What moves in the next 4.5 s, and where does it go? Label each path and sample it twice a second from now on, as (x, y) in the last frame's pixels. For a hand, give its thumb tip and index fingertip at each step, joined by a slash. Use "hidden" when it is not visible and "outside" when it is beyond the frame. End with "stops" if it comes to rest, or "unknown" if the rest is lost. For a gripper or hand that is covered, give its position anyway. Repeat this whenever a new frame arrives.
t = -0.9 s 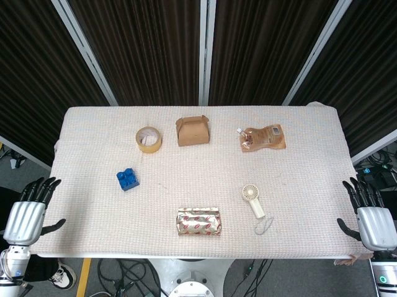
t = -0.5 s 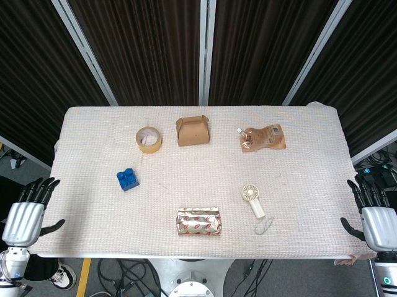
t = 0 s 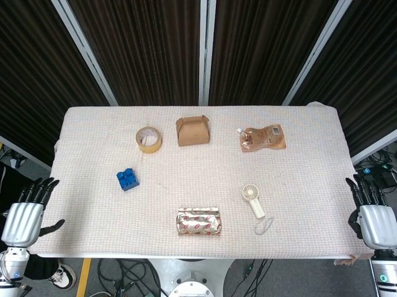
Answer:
right robot hand: (356, 211)/(347, 179) (328, 216)/(315, 191) (297, 223)/(283, 199) (276, 225)/(262, 203) (271, 223)/(257, 201) (270, 223)/(255, 202) (270, 223)/(256, 201) (283, 213)/(269, 188) (348, 208)/(344, 183) (361, 214)/(369, 181)

